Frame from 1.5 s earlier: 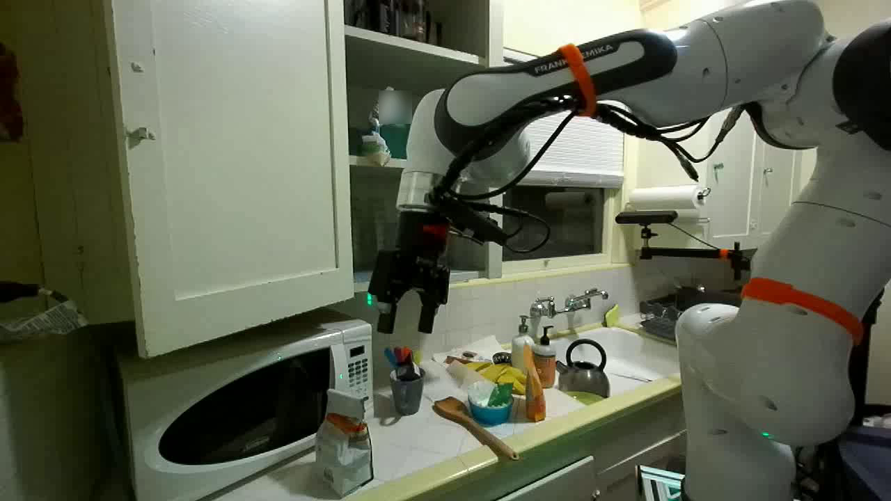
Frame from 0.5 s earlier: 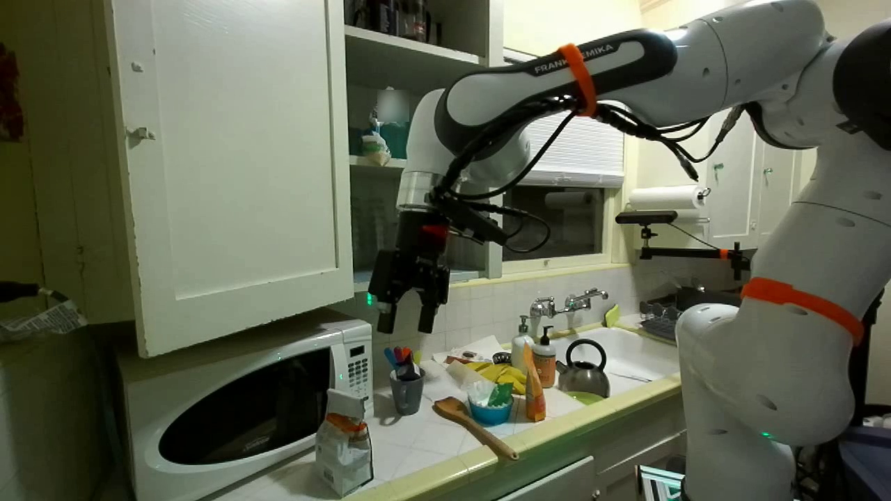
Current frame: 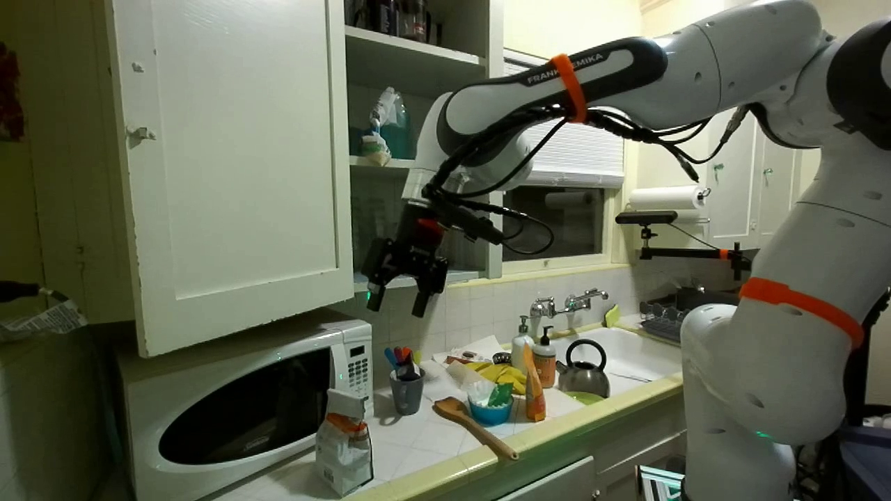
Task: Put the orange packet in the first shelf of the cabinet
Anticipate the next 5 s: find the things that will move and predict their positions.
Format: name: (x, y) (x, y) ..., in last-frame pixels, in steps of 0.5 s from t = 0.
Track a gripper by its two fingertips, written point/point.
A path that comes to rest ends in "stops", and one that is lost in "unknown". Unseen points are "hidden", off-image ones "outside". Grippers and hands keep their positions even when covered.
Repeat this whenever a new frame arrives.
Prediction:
gripper: (416, 316)/(375, 311) (461, 313)/(425, 306) (474, 315)/(437, 308) (474, 315)/(437, 307) (477, 309)/(441, 300) (499, 315)/(465, 305) (505, 317)/(472, 307) (537, 335)/(507, 323) (551, 342)/(521, 332) (549, 351)/(516, 347) (542, 357)/(519, 357)

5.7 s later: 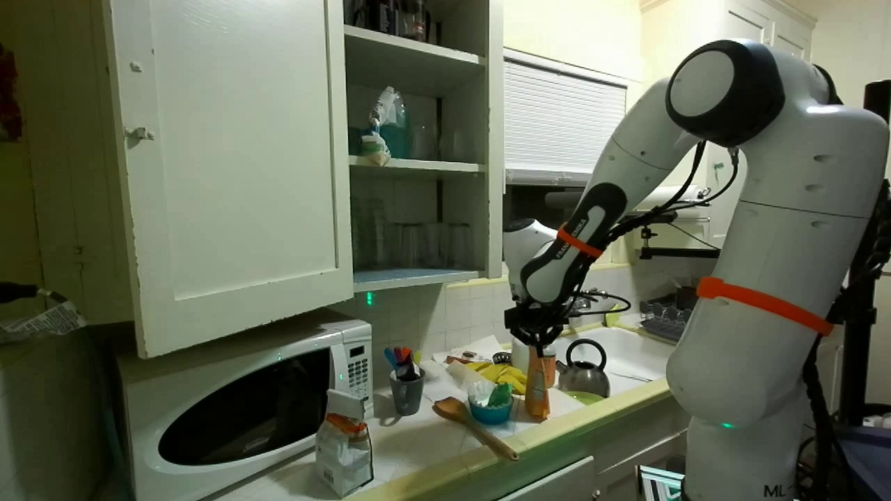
orange packet: (537, 384) (535, 333) (532, 296) (526, 264) (490, 235) (446, 213) (434, 214) (430, 221) (420, 227) (408, 228) (400, 233)
gripper: (540, 355)/(540, 355) (542, 307)/(542, 307) (551, 271)/(550, 271) (555, 244)/(555, 244) (510, 202)/(510, 202) (461, 186)/(461, 186) (450, 188)/(450, 188) (446, 196)/(446, 196) (440, 203)/(439, 203) (420, 203)/(420, 203) (405, 207)/(405, 207)

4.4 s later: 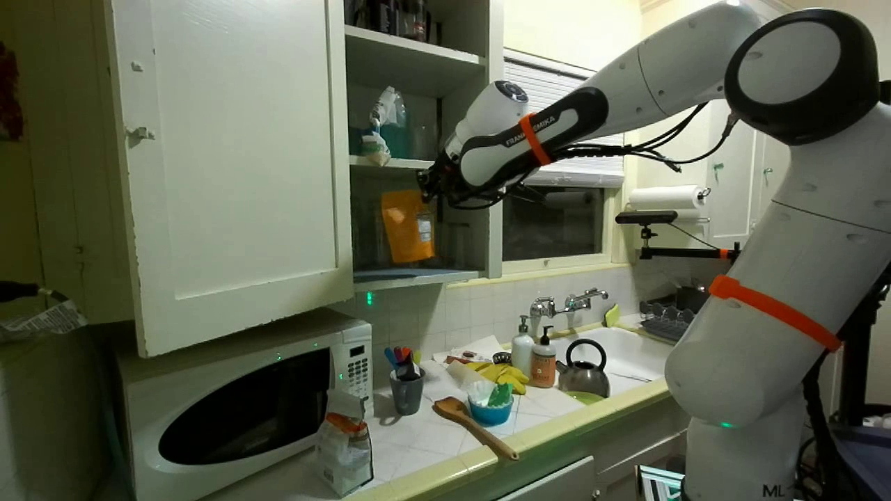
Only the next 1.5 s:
orange packet: (409, 227) (402, 232) (394, 238) (388, 242)
gripper: (424, 201)/(424, 201) (408, 206)/(407, 206) (401, 211)/(396, 210) (424, 210)/(401, 207)

